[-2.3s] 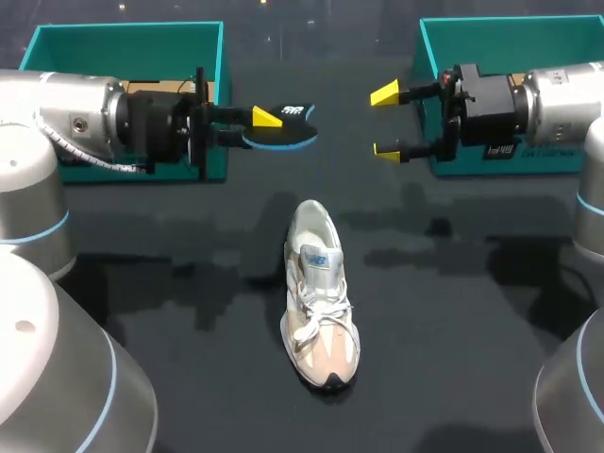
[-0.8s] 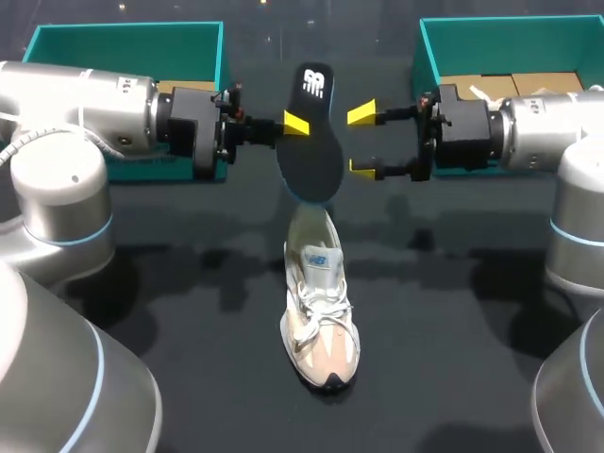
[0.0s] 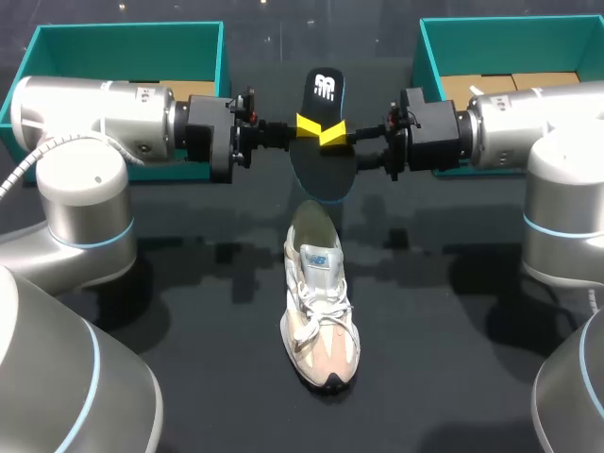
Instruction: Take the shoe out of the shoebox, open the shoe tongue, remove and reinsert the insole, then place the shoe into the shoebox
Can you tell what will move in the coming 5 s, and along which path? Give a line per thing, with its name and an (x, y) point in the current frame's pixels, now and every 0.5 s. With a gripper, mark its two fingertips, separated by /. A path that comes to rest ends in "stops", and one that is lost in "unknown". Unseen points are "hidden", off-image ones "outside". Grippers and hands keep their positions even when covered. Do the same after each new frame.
black insole: (323, 138) (324, 138) (325, 142) (337, 141) (342, 141) (345, 141) (346, 143) (342, 153) (336, 148) (328, 150) (320, 151)
robot's left gripper: (320, 135)/(319, 137) (320, 135)/(320, 137) (322, 140)/(321, 143) (294, 145)/(280, 183) (294, 154)/(272, 204) (267, 176)/(246, 228) (262, 184)/(251, 232) (263, 195)/(261, 236) (265, 209)/(256, 252) (272, 218)/(263, 261) (274, 216)/(267, 259)
robot's right gripper: (319, 142)/(321, 160) (318, 147)/(319, 158) (320, 154)/(320, 156) (334, 153)/(335, 155) (341, 154)/(341, 156) (342, 158)/(343, 160) (338, 163)/(338, 165) (337, 172)/(338, 173) (332, 171)/(332, 172) (324, 173)/(324, 174) (316, 177)/(316, 177)

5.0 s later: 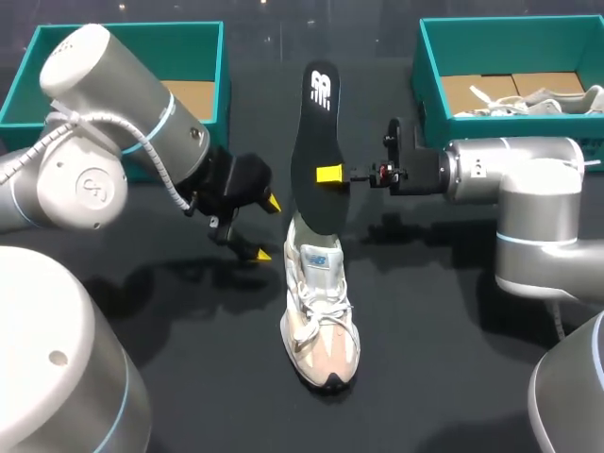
black insole: (320, 151) (315, 152) (314, 153) (312, 160) (313, 170) (313, 179) (313, 187) (313, 198) (314, 211) (312, 219) (312, 216)
robot's left gripper: (274, 216)/(267, 259) (281, 223)/(276, 267) stops
robot's right gripper: (316, 177)/(316, 177) (310, 178)/(310, 179) (309, 180)/(308, 180) (307, 188)/(306, 188) (306, 194)/(306, 194) (308, 205)/(308, 204) (309, 220)/(309, 219) (309, 231)/(309, 230) (308, 245)/(308, 244) (305, 251)/(306, 250) (303, 251)/(303, 250)

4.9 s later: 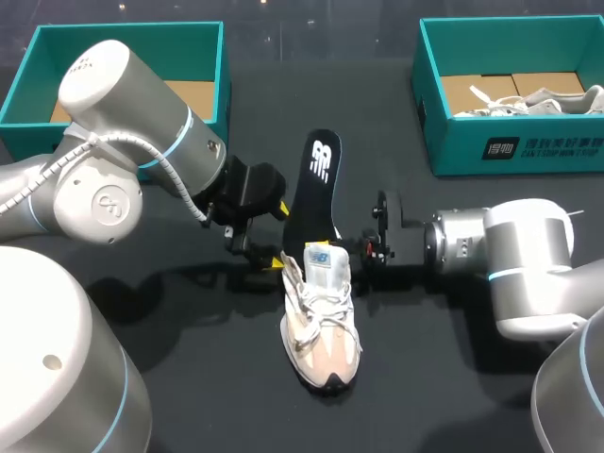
black insole: (312, 217) (310, 212) (310, 211) (311, 211) (311, 211) (315, 232) (317, 240) (318, 240) (321, 254) (320, 261) (320, 264)
robot's right gripper: (304, 252)/(304, 250) (302, 248)/(302, 245) (302, 246)/(301, 241) (298, 238)/(298, 233) (299, 218)/(299, 216) (302, 243)/(302, 243) (299, 246)/(299, 243) (299, 224)/(299, 222) (303, 243)/(303, 243) (299, 237)/(300, 234) (305, 223)/(305, 222)

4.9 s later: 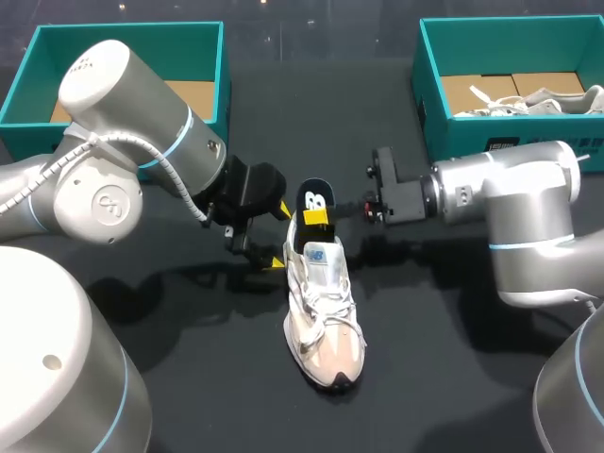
black insole: (320, 261) (320, 273) (320, 282) (321, 287) (323, 292) (324, 296) stops
robot's left gripper: (284, 223)/(279, 266) (284, 223)/(279, 266) (284, 223)/(279, 266) (284, 223)/(279, 266) (284, 223)/(279, 266) (284, 223)/(279, 266) (284, 223)/(279, 266) (283, 223)/(277, 266) (275, 216)/(267, 260) (264, 209)/(252, 252) (247, 193)/(225, 233)
robot's right gripper: (304, 219)/(304, 219) (303, 246)/(303, 245) (299, 229)/(300, 225) (306, 234)/(306, 234) (298, 241)/(299, 239) (300, 224)/(300, 223) (297, 242)/(298, 241) (293, 229)/(297, 225) (298, 216)/(304, 211) (323, 201)/(331, 199) (351, 183)/(361, 186)

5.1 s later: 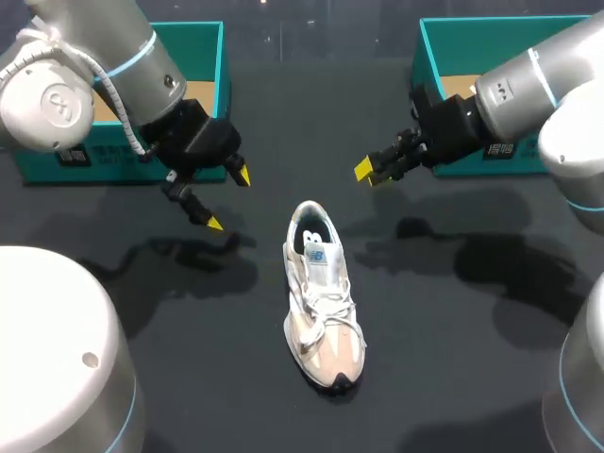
robot's left gripper: (241, 188)/(218, 228) (221, 166)/(192, 204) (205, 148)/(171, 183) (190, 140)/(150, 173) (176, 128)/(135, 161) (164, 119)/(125, 152) stops
robot's right gripper: (356, 177)/(368, 181) (363, 169)/(369, 171) (351, 176)/(351, 176) (324, 192)/(324, 192) (308, 197)/(308, 197) (298, 219)/(298, 219) (310, 232)/(311, 232) (314, 234)/(314, 234) (314, 247)/(314, 247) (321, 241)/(321, 241) (325, 256)/(326, 256)

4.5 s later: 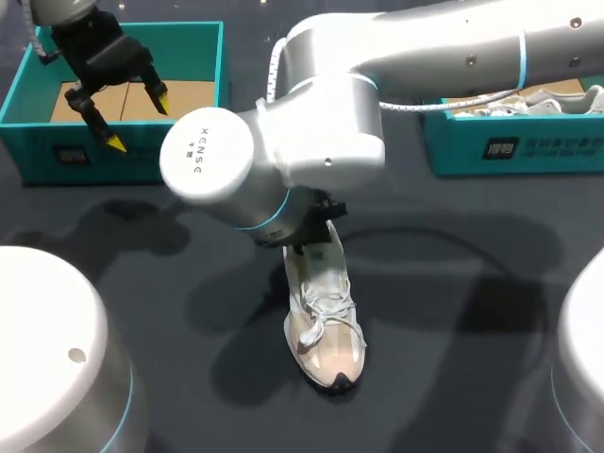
robot's right gripper: (321, 241)/(321, 241) (325, 256)/(326, 256) (312, 241)/(312, 241) (312, 251)/(312, 251) (323, 243)/(324, 243) (311, 252)/(325, 248) (292, 264)/(334, 254) (285, 263)/(334, 253) (289, 258)/(336, 250) (299, 253)/(329, 248) (290, 251)/(332, 242)

